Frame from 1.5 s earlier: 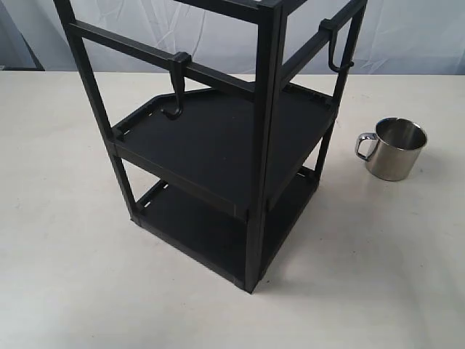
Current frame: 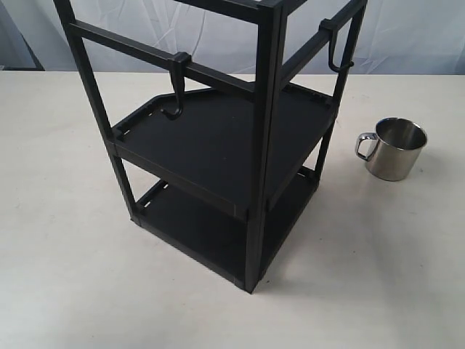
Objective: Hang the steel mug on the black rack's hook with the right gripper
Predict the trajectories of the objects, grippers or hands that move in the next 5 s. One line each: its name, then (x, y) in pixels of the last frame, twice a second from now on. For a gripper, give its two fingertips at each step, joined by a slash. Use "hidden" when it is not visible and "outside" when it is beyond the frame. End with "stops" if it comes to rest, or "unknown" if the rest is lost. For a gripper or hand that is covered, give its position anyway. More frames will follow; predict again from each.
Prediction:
steel mug: (394, 149) (394, 149) (394, 149) (401, 150) (412, 150) (424, 151) (411, 127) (396, 109) (434, 142) (461, 120) (461, 81)
robot's right gripper: outside outside (408, 155)/(428, 136) (389, 153)/(408, 134) (390, 161)/(392, 160) (404, 145)/(406, 144) (404, 132)/(406, 131) (400, 116)/(402, 115) (425, 143)/(427, 142) (458, 131)/(461, 130) outside

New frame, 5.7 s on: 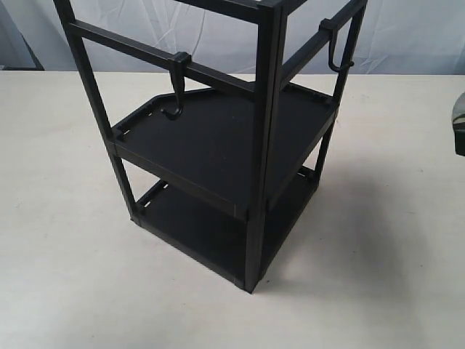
steel mug: (461, 111) (430, 84) (370, 106) (362, 96) (350, 97) (344, 103) stops
robot's right gripper: outside (422, 81)/(425, 80) (362, 112)/(365, 112) (352, 93)/(354, 92) (338, 105)/(340, 104) (332, 114)/(335, 112) (340, 115)/(342, 114) (334, 119)/(336, 118) (334, 120)/(336, 119) (334, 120)/(336, 119) (320, 137)/(341, 125)

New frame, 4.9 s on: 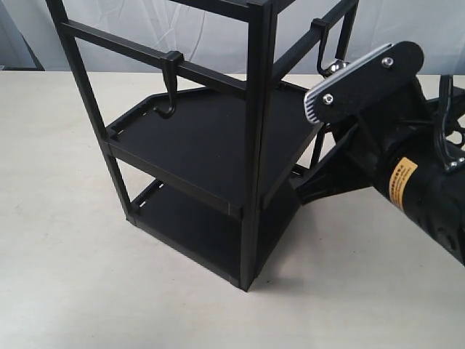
steel mug: (344, 105) (343, 107) (341, 109) (340, 111) (338, 114) (341, 118) stops
robot's right gripper: (331, 124)/(338, 120) (314, 144)/(354, 121) (333, 139)/(376, 119) (331, 142)/(375, 122) (324, 151)/(383, 124) (324, 162)/(384, 133) (325, 164)/(385, 134) (337, 168)/(400, 137) (361, 183)/(428, 156) (382, 163)/(454, 139) (385, 155)/(458, 136)

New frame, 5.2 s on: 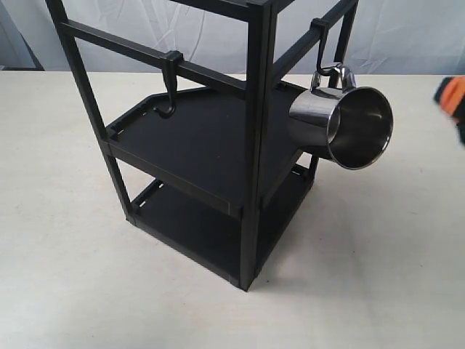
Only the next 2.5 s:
robot's right gripper: (457, 80)/outside outside outside outside stops

